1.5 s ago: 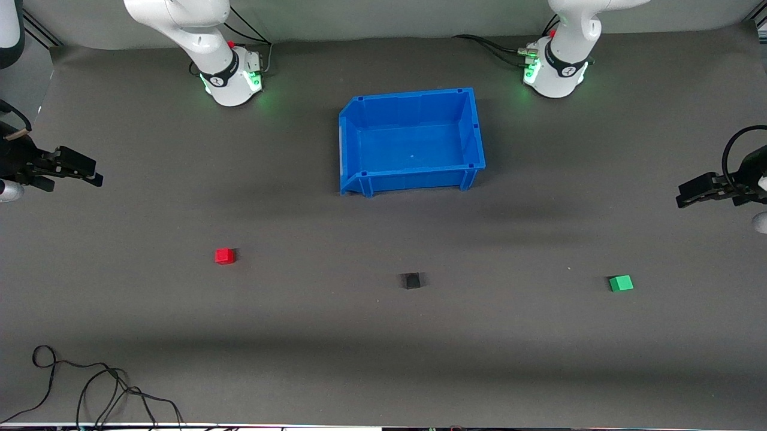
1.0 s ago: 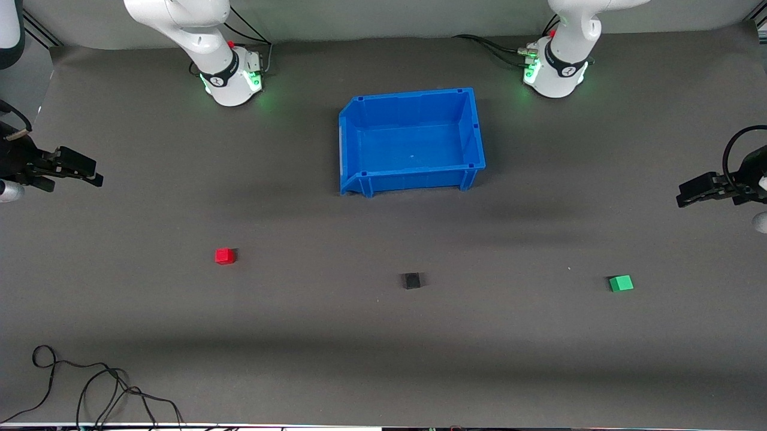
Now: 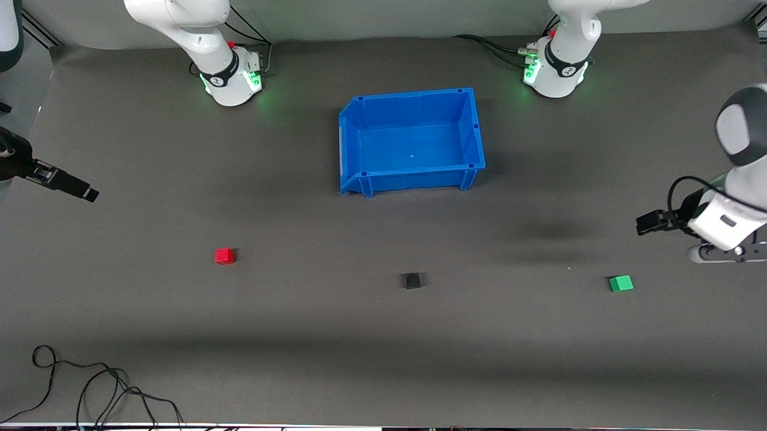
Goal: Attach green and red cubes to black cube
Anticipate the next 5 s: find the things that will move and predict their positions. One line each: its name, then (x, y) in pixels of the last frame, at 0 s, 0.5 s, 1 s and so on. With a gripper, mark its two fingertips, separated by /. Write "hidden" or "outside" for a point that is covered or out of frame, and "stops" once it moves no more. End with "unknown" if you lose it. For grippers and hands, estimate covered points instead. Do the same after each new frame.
robot's left gripper: (639, 231)/(682, 229) (639, 236)/(680, 234) (634, 240)/(674, 238) (626, 250)/(665, 246) (636, 263)/(668, 250) (639, 287)/(658, 260) (652, 307)/(651, 271) (652, 306)/(644, 271) (637, 305)/(629, 272) (621, 303)/(614, 273) (619, 295)/(616, 281)
robot's right gripper: (58, 182)/(94, 197) (83, 177)/(92, 213) (114, 183)/(106, 226) (133, 201)/(129, 243) (166, 232)/(164, 270) (195, 242)/(193, 276) (211, 247)/(209, 280) (217, 246)/(215, 277) (218, 242)/(217, 272) (222, 241)/(221, 270) (225, 247)/(224, 265)

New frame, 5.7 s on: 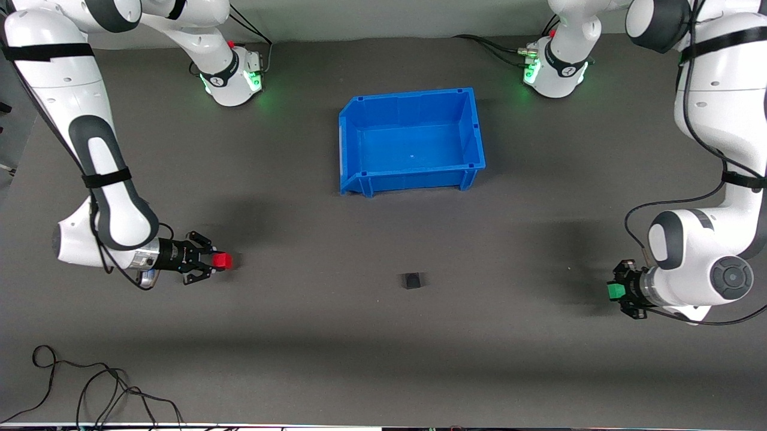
red cube: (222, 261) (222, 278) (276, 290) (333, 293) (361, 292) (378, 290) (392, 288) (397, 285) stops
green cube: (616, 291) (582, 293) (536, 291) (490, 281) (465, 276) (448, 277) (434, 278) (429, 279) stops
robot's left gripper: (613, 298)/(611, 284) (579, 301)/(576, 287) (530, 297)/(526, 283) (487, 290)/(484, 276) (461, 281)/(458, 267) (445, 285)/(441, 272) (431, 284)/(428, 271) (429, 285)/(426, 272) stops
robot's right gripper: (223, 255)/(222, 268) (224, 273)/(224, 287) (278, 288)/(278, 302) (336, 287)/(337, 301) (368, 286)/(368, 300) (383, 287)/(382, 301) (393, 284)/(392, 297) (397, 281)/(396, 295) stops

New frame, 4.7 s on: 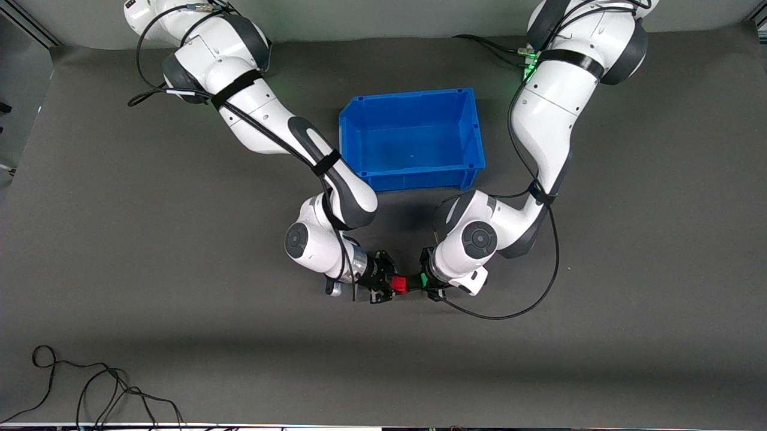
robot's left gripper: (424, 287)/(421, 274) (422, 289)/(418, 272) (423, 297)/(416, 266) (437, 304)/(429, 272) (479, 305)/(473, 270) (537, 299)/(535, 261) (593, 283)/(609, 247) (637, 251)/(677, 231) (670, 214)/(713, 201) (678, 199)/(727, 190) (677, 191)/(729, 187)
robot's right gripper: (399, 280)/(398, 293) (399, 279)/(398, 293) (400, 279)/(399, 292) (399, 271)/(397, 299) (399, 275)/(396, 307) (338, 284)/(336, 321) (244, 275)/(252, 312) (149, 243)/(171, 271) (61, 223)/(98, 237) (31, 210)/(76, 213) (32, 202)/(80, 199)

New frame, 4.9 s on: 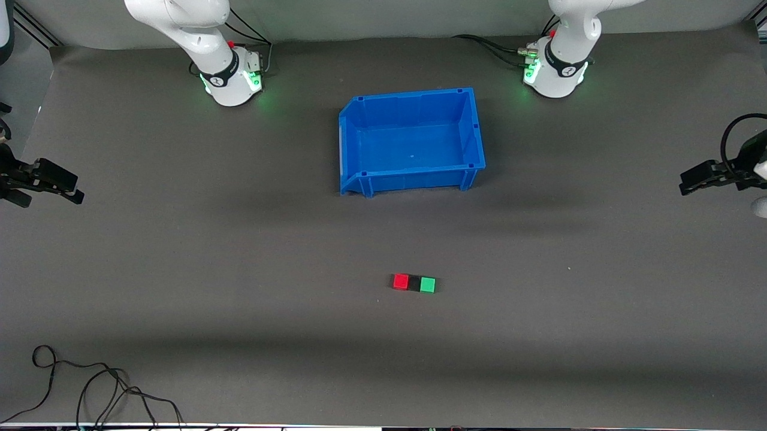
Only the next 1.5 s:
robot's left gripper: (682, 191)/(734, 186) (656, 193)/(706, 191) (659, 184)/(711, 183) (659, 185)/(712, 184)
robot's right gripper: (32, 203)/(80, 200) (43, 202)/(91, 199) (49, 194)/(96, 192) (51, 193)/(98, 191)

